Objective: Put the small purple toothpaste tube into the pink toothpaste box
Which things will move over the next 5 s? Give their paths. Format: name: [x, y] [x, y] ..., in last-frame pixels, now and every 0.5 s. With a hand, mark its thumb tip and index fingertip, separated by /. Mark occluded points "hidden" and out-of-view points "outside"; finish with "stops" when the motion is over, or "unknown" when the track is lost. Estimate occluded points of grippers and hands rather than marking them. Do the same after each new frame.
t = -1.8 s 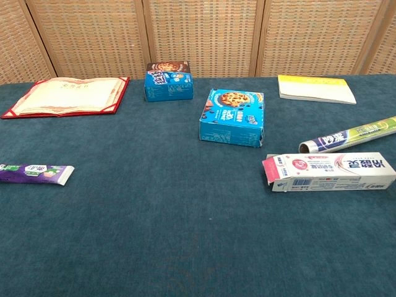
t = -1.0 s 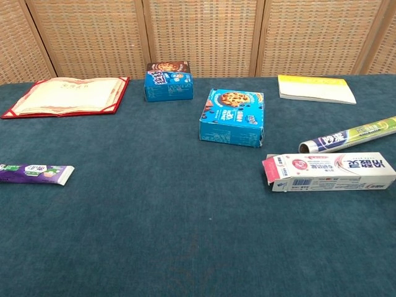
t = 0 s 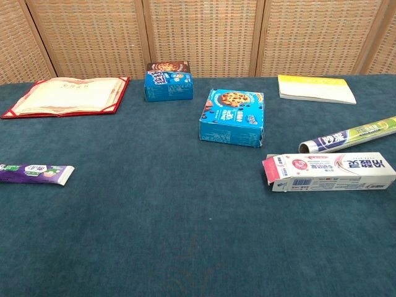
purple toothpaste tube: [31, 174] [31, 174] [31, 174] [31, 174] [31, 174] [31, 174] [31, 171] [34, 161] [27, 132] [28, 104] [31, 87]
left robot hand: outside outside outside [0, 179]/[9, 152] [0, 182]/[15, 155] [1, 185]/[17, 160] [9, 184]/[14, 165] [18, 173]/[14, 157] [8, 140]/[5, 124] [6, 110]/[0, 93] [8, 93]/[0, 74]

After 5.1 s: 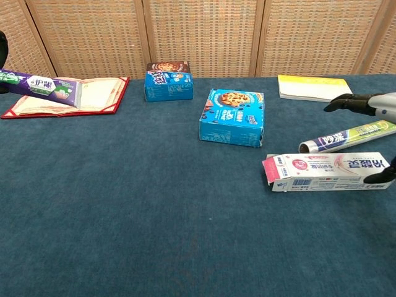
purple toothpaste tube: [30, 85] [27, 83] [25, 85] [23, 89] [22, 90] [21, 91] [19, 90] [19, 89] [18, 88] [20, 86] [31, 76]
pink and white toothpaste box: [330, 172] [330, 172] [330, 172] [330, 172] [330, 172] [330, 172] [333, 174] [337, 177] [340, 180] [341, 181] [317, 157]
left robot hand: [7, 91]/[0, 72] [4, 88]/[0, 70] [3, 90]/[0, 72] [1, 94]/[0, 76] [0, 95]/[0, 77] [0, 95]/[0, 78] [0, 94]/[0, 77] [0, 93]/[0, 76] [0, 93]/[0, 75] [2, 90]/[0, 73] [10, 82]/[2, 63]
right robot hand: [364, 181]/[324, 110] [358, 182]/[322, 123] [374, 200]/[341, 143] [359, 201]/[332, 152] [351, 201]/[327, 154] [338, 200]/[316, 155] [334, 197]/[318, 156] [337, 194]/[324, 158] [342, 198]/[330, 162] [335, 199]/[328, 165] [307, 174]/[310, 141]

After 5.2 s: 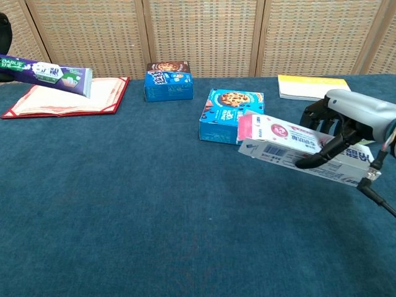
purple toothpaste tube: [36, 72] [57, 76] [80, 82] [100, 78] [110, 76] [121, 78] [131, 86] [143, 91] [160, 89] [178, 92] [192, 98]
pink and white toothpaste box: [308, 148] [285, 129] [272, 129] [254, 119] [249, 119] [248, 121] [246, 122] [242, 121] [239, 118] [235, 117] [234, 115]
left robot hand: [14, 79]/[2, 59] [35, 82]/[25, 61] [62, 90]/[51, 68] [82, 85]/[73, 63] [93, 83]/[84, 61] [103, 85]/[94, 64] [112, 93]/[104, 71] [124, 97]/[115, 74] [143, 93]/[133, 71] [157, 96]/[148, 71] [161, 100]/[163, 73]
right robot hand: [296, 165]/[302, 131] [273, 143]/[280, 110] [261, 144]/[269, 110] [244, 132]/[255, 99] [239, 132]/[250, 99] [238, 135]/[249, 101] [235, 135]/[247, 101] [231, 135]/[243, 100] [227, 132]/[239, 98] [224, 132]/[236, 96] [223, 130]/[235, 95]

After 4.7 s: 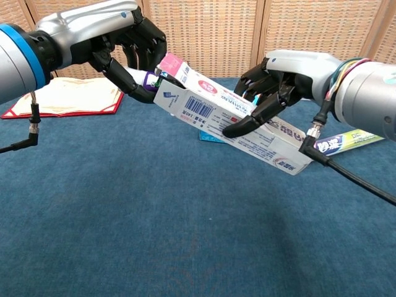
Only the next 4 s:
purple toothpaste tube: [185, 95] [197, 99] [221, 99] hidden hidden hidden hidden hidden hidden
pink and white toothpaste box: [234, 117] [235, 114] [256, 118] [277, 120] [330, 125] [381, 160] [390, 207] [387, 212] [387, 212]
left robot hand: [161, 99]/[153, 73] [161, 101]/[170, 73] [163, 75]/[178, 46] [108, 52]/[127, 13] [37, 66]/[58, 19] [1, 90]/[15, 41] [0, 108]/[5, 58] outside outside
right robot hand: [223, 132]/[235, 97] [223, 128]/[235, 94] [244, 133]/[255, 97] [265, 133]/[274, 98] [317, 137]/[327, 103] [372, 172]/[379, 136] [391, 224]/[387, 184] [389, 236]/[364, 163] [393, 208]/[360, 120]

